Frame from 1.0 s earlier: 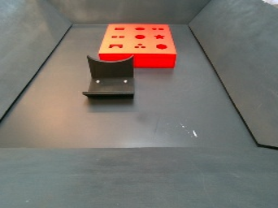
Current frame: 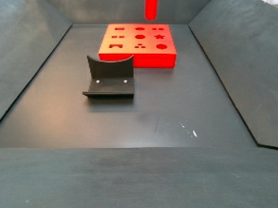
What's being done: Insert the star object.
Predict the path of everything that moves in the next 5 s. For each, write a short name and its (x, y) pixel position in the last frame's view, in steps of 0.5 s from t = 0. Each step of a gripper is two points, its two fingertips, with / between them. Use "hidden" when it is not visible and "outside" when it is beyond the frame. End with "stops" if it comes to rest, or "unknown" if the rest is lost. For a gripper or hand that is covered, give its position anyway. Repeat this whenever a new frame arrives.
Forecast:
red star peg: (151, 1) (152, 8) (156, 18) (161, 15) (162, 13) (161, 16) (160, 20) (160, 21) (161, 21) (161, 21) (160, 23)
robot gripper: outside (160, 7)/(151, 4) (164, 12)/(154, 9) (168, 10)/(159, 7) (170, 9)/(161, 5) (169, 12)/(160, 8) (167, 15)/(158, 12) (168, 15)/(159, 12) (169, 15)/(159, 12) (169, 16)/(159, 13) (168, 18)/(159, 15)

